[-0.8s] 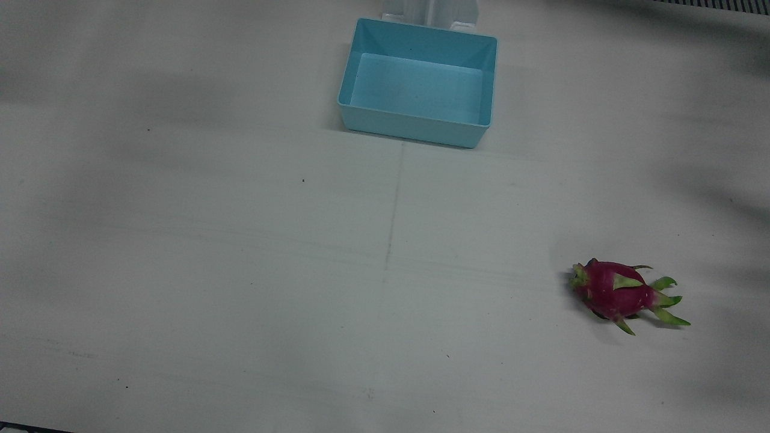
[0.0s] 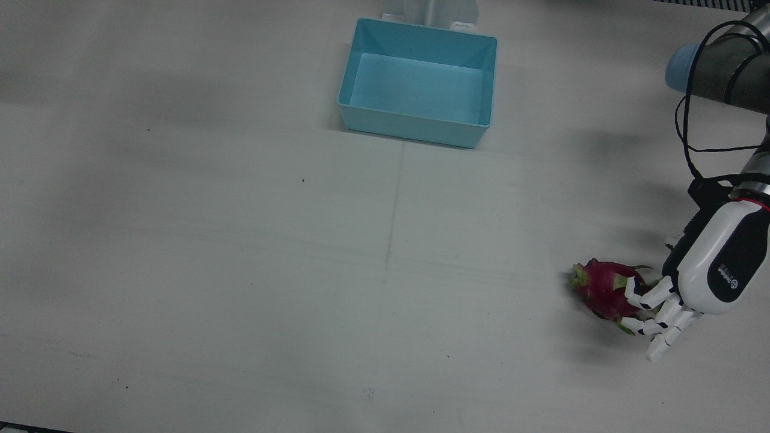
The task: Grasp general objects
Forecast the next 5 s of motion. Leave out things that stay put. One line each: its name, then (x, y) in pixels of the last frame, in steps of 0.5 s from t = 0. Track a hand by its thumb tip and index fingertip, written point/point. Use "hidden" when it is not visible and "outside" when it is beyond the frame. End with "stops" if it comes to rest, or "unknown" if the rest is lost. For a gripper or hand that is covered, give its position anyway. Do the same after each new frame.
pink dragon fruit: (620, 292) (620, 292) (620, 292) (619, 292) (618, 291) (617, 290) (605, 275) (587, 254) (569, 232) (530, 172) (479, 91)
white five-fingered robot hand: (668, 243)/(650, 357) (659, 255)/(643, 360) (650, 268)/(636, 362) (645, 273)/(625, 361) (643, 275)/(613, 357) (640, 277)/(600, 353) (627, 267)/(584, 333) (609, 251)/(568, 305) (591, 235)/(551, 278) (552, 179)/(505, 210) (501, 101)/(444, 120)

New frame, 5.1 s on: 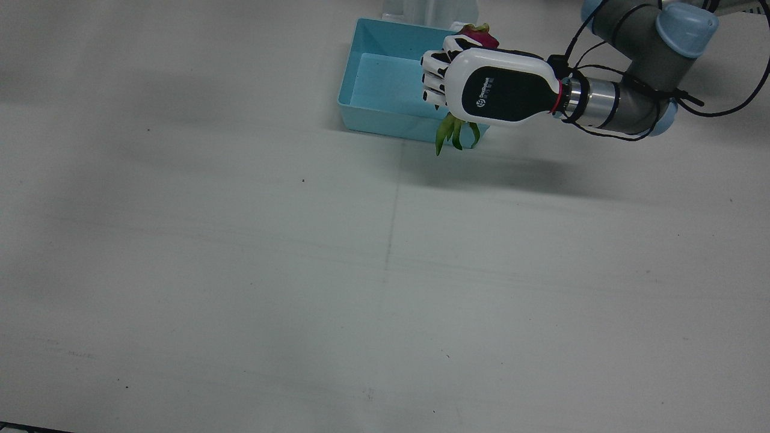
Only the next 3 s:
pink dragon fruit: (469, 75) (464, 51) (459, 27) (454, 4) (443, 38) (433, 74) (427, 75)
white five-fingered robot hand: (491, 85)/(432, 102) (484, 61)/(430, 72) (478, 37)/(428, 42) (472, 12)/(426, 12) (469, 13)/(423, 8) (465, 14)/(420, 4) (474, 66)/(418, 56)

